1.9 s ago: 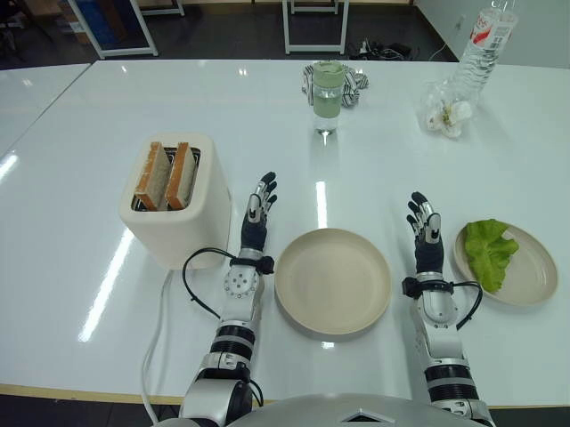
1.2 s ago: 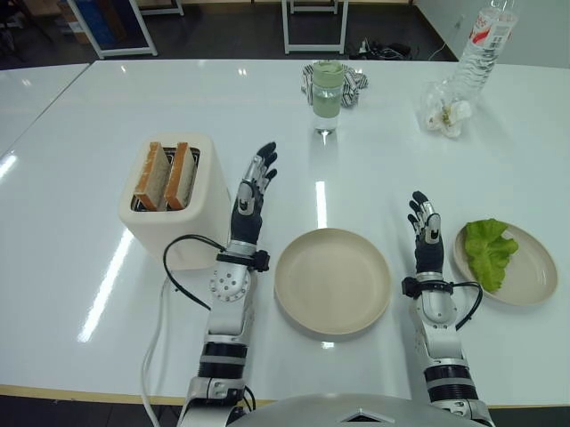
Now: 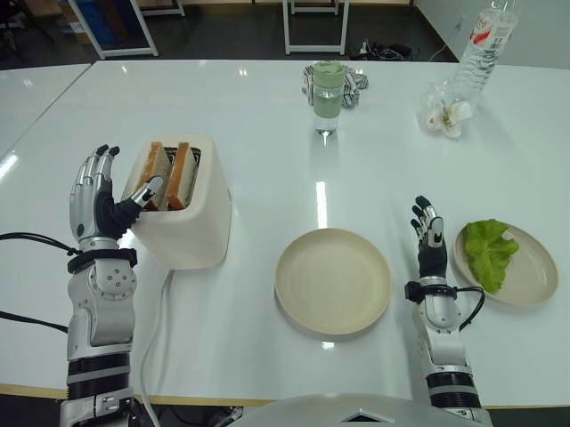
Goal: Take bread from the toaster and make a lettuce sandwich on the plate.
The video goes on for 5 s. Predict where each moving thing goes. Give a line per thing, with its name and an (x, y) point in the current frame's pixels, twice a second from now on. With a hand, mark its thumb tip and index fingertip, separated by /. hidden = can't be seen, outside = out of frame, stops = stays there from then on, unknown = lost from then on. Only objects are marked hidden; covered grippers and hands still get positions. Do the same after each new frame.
slice of bread: (156, 181) (152, 179) (157, 179) (180, 143) (239, 149) (322, 218) (343, 272) (344, 284) stops
left robot hand: (160, 179)/(118, 149) (151, 189)/(134, 175) (154, 189)/(144, 173) (167, 157)/(156, 133) (218, 152)/(209, 127) (300, 199)/(298, 184) (329, 247)/(328, 238) (336, 266)/(329, 245) (334, 270)/(318, 220) (309, 250)/(299, 191) (291, 238)/(298, 193)
right robot hand: (437, 220)/(419, 197) (439, 221)/(420, 199) (440, 222)/(420, 200) (435, 223)/(416, 203) (436, 224)/(418, 204) (445, 223)/(427, 203) (449, 221)/(432, 202) (452, 221)/(434, 201) (453, 221)/(435, 201) (454, 225)/(460, 193) (468, 248)/(508, 208)

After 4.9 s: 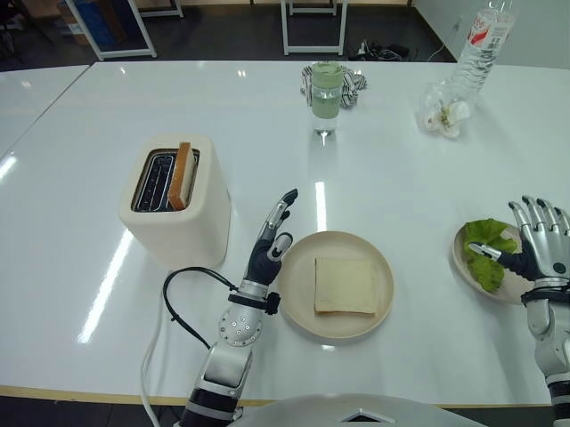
green lettuce leaf: (489, 252) (486, 249) (510, 244) (511, 246) (510, 246) (508, 244) (505, 241) (503, 225) (449, 227) (371, 251) (340, 282)
round beige plate: (506, 263) (503, 259) (529, 257) (529, 258) (529, 258) (528, 258) (526, 255) (521, 253) stops
left robot hand: (289, 236)/(297, 190) (298, 246)/(303, 203) (301, 249)/(304, 206) (302, 252)/(305, 210) (303, 254)/(306, 213) stops
right robot hand: (468, 245)/(510, 203) (464, 262)/(500, 230) (495, 259)/(503, 239) (505, 240)/(511, 228) (504, 244)/(517, 230) (503, 256)/(517, 240) (505, 256)/(513, 243) (512, 240)/(518, 225) (466, 239)/(468, 222) (389, 258)/(387, 241) (355, 284)/(352, 270)

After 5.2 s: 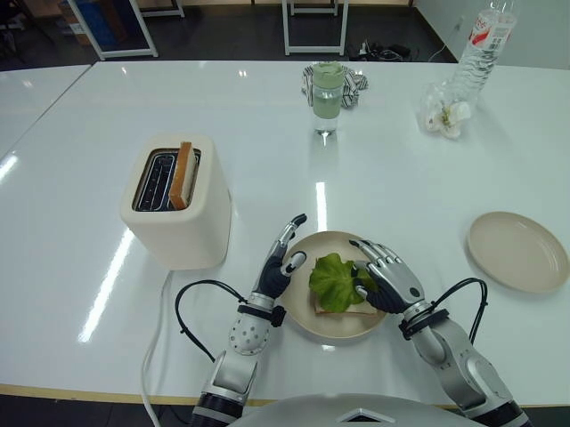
green lettuce leaf: (341, 283) (343, 282) (354, 272) (353, 272) (353, 273) (354, 275) (355, 276) (352, 280) (344, 286) (343, 283) (346, 281)
right robot hand: (355, 284)/(354, 270) (359, 284)/(356, 270) (392, 279)/(390, 266) (377, 279)/(376, 262) (374, 285)/(373, 266) (375, 294)/(374, 273) (377, 297)/(376, 277) (378, 294)/(376, 277) (371, 293)/(368, 277) (365, 291)/(364, 271) (384, 288)/(390, 250)

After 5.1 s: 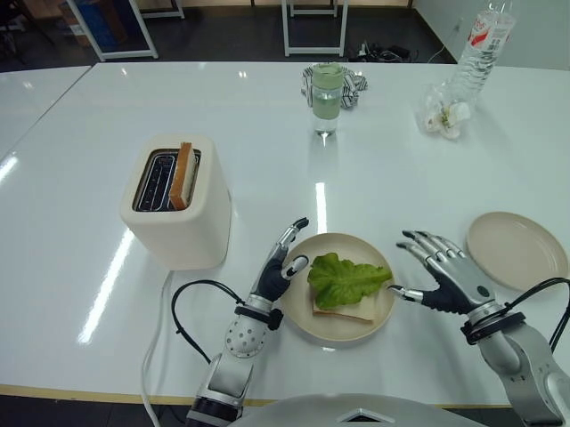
slice of bread: (185, 181) (185, 181) (185, 180) (185, 178) (223, 197) (287, 230) (351, 263) (355, 272) (345, 276) (348, 281) (348, 282)
left robot hand: (306, 258)/(308, 220) (246, 223)/(220, 185) (197, 193)/(152, 159) (189, 187)/(164, 168) (220, 196)/(206, 184) (277, 215)/(266, 205) (335, 234)/(327, 226) (341, 241)/(334, 235) (333, 246)/(328, 240) (338, 253)/(331, 245) (338, 255)/(331, 246)
right robot hand: (388, 287)/(397, 245) (403, 271)/(407, 228) (414, 258)/(415, 216) (413, 259)/(414, 217) (418, 258)/(420, 218) (426, 257)/(429, 220) (435, 256)/(439, 222) (433, 258)/(438, 225) (429, 261)/(435, 229) (365, 310)/(372, 250) (333, 354)/(333, 286)

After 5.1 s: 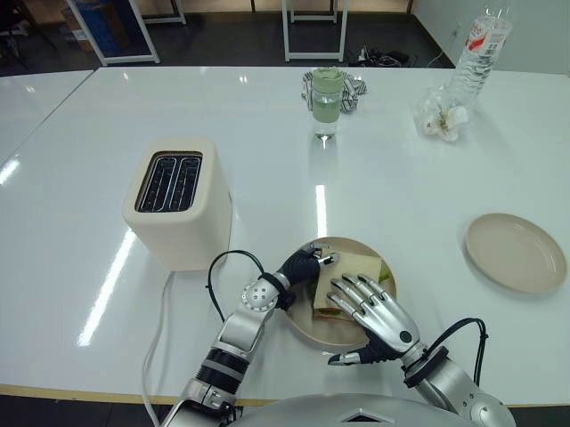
slice of bread: (345, 294) (342, 295) (342, 295) (342, 295) (342, 295) (339, 277) (330, 230) (326, 206) (325, 201) stops
slice of bread: (347, 282) (344, 284) (344, 283) (345, 282) (345, 282) (341, 264) (331, 218) (326, 195) stops
green lettuce leaf: (346, 285) (343, 285) (343, 284) (343, 284) (343, 284) (339, 266) (330, 221) (325, 198) stops
round beige plate: (338, 291) (336, 292) (336, 292) (336, 292) (336, 292) (332, 273) (324, 227) (320, 205) stops
left robot hand: (338, 255)/(330, 246) (340, 254)/(326, 223) (326, 242)/(307, 200) (285, 263)/(282, 237) (263, 311)/(269, 293) (269, 330)/(275, 312) (295, 287)/(299, 270) (313, 250)/(322, 224) (295, 206)/(310, 180) (266, 181)/(278, 167) (261, 181)/(272, 168)
right robot hand: (329, 362)/(327, 294) (323, 354)/(324, 293) (322, 351)/(325, 289) (381, 323)/(382, 294) (397, 344)/(394, 330) (375, 352)/(370, 337) (354, 286)/(352, 273) (359, 246)/(361, 222) (405, 213)/(402, 185) (437, 194)/(426, 178) (437, 196)/(427, 181)

